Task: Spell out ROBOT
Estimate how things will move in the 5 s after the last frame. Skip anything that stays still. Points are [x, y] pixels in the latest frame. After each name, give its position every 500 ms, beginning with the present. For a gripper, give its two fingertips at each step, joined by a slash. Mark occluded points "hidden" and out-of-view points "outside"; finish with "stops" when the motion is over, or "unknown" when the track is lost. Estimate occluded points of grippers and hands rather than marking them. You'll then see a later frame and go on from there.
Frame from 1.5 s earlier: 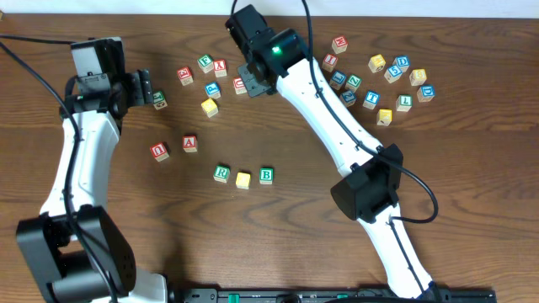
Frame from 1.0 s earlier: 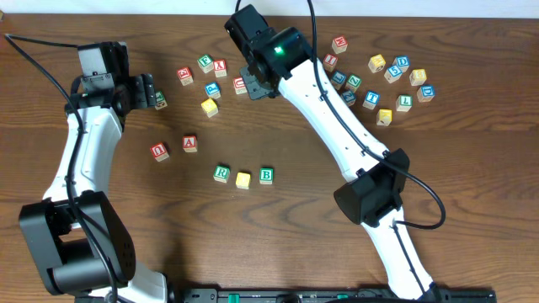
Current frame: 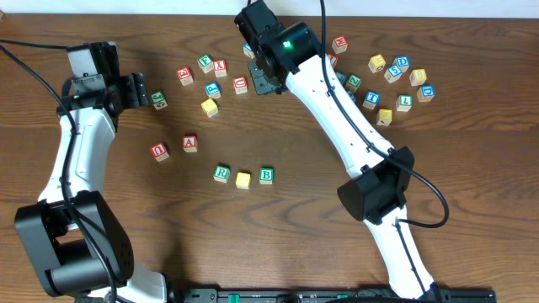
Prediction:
robot's right gripper: [273, 79]/[279, 77] [287, 90]/[293, 89] [275, 132]/[281, 131] [273, 147]/[279, 146] [284, 159]/[290, 158] [284, 162]/[290, 162] [278, 167]/[284, 167] [278, 172]/[284, 172] [280, 173]/[286, 172] stops

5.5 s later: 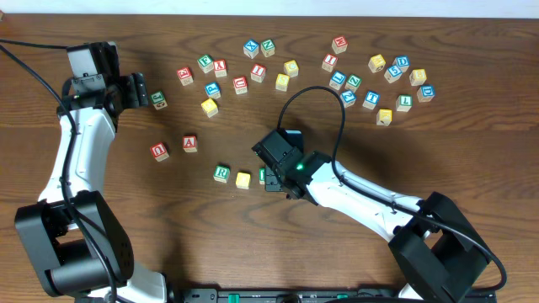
robot's right gripper: [279, 176]/[285, 176] [281, 179]/[286, 179] [275, 178]/[292, 179] [274, 177]/[291, 179] [275, 175]/[292, 175] [274, 134]/[293, 133] [293, 98]/[314, 97] [300, 70]/[319, 68] [328, 72]/[347, 71] [335, 75]/[353, 74] [334, 82]/[348, 81]

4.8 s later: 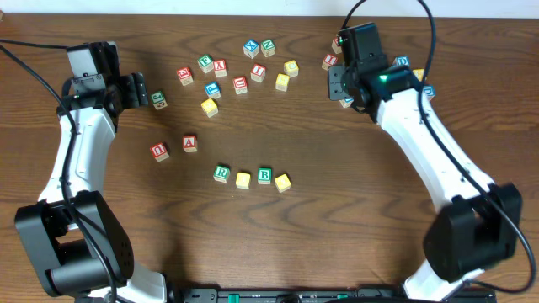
robot's right gripper: [338, 77]/[351, 76] [335, 81]/[351, 81] [353, 81]/[368, 85] [363, 82]/[378, 88] [362, 84]/[379, 92] [374, 89]/[390, 97] [363, 96]/[378, 102] stops

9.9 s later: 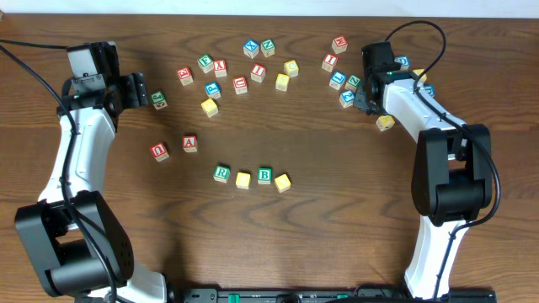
robot's right gripper: [373, 101]/[379, 103] [373, 101]/[380, 103] [377, 83]/[385, 85] [376, 62]/[384, 63] [319, 74]/[327, 74] [313, 94]/[321, 96] [300, 121]/[307, 122] [307, 134]/[314, 136] [307, 152]/[315, 154] [306, 171]/[315, 172] [296, 175]/[305, 176]

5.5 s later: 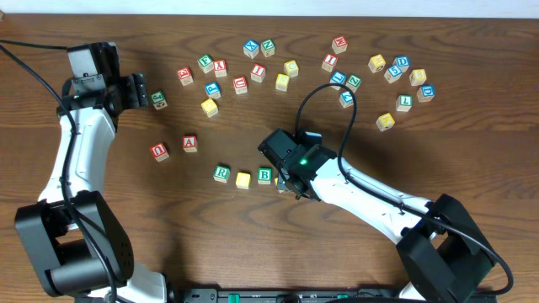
robot's right gripper: [296, 178]/[306, 180] [296, 179]/[305, 180] [297, 178]/[307, 179] [294, 178]/[307, 179] [286, 175]/[313, 178] [290, 170]/[321, 174] [294, 175]/[325, 176] [296, 169]/[335, 168] [302, 152]/[342, 144] [319, 147]/[336, 138] [319, 178]/[319, 178]

